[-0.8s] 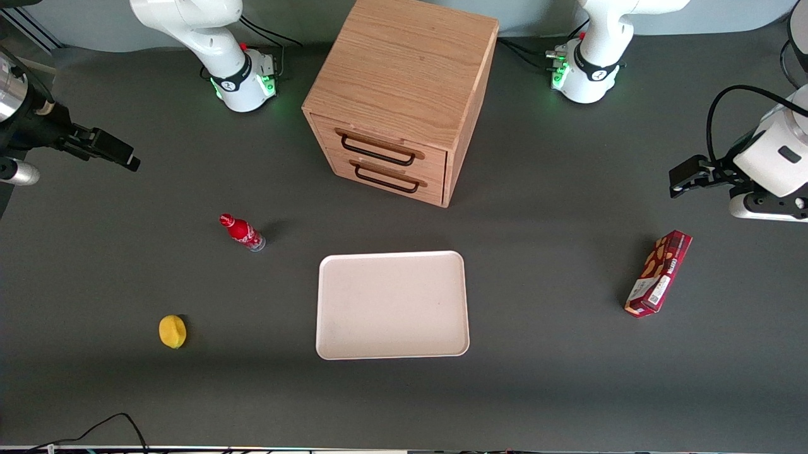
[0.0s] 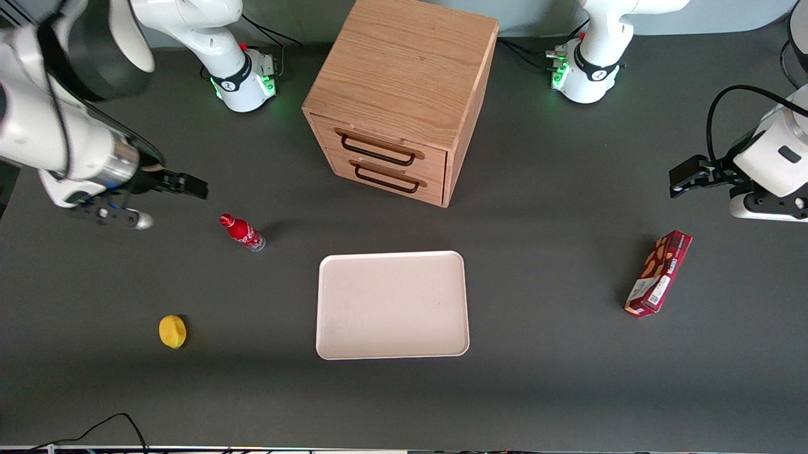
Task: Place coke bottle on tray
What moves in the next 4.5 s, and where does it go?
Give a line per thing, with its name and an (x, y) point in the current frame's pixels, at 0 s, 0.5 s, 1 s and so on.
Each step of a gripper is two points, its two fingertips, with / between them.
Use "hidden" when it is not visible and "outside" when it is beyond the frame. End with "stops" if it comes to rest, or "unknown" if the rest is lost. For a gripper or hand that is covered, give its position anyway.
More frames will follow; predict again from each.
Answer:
red coke bottle: (244, 233) (244, 233) (244, 233) (222, 224) (208, 224) (270, 276) (324, 320) (332, 323) stops
gripper: (169, 190)/(209, 196) (212, 217)/(245, 223) (227, 224)/(238, 226) (208, 214)/(220, 216) (153, 194)/(168, 197) (254, 275)/(266, 282) (310, 313)/(319, 321) (307, 309)/(326, 326) (232, 273)/(269, 295) (96, 179)/(144, 192)

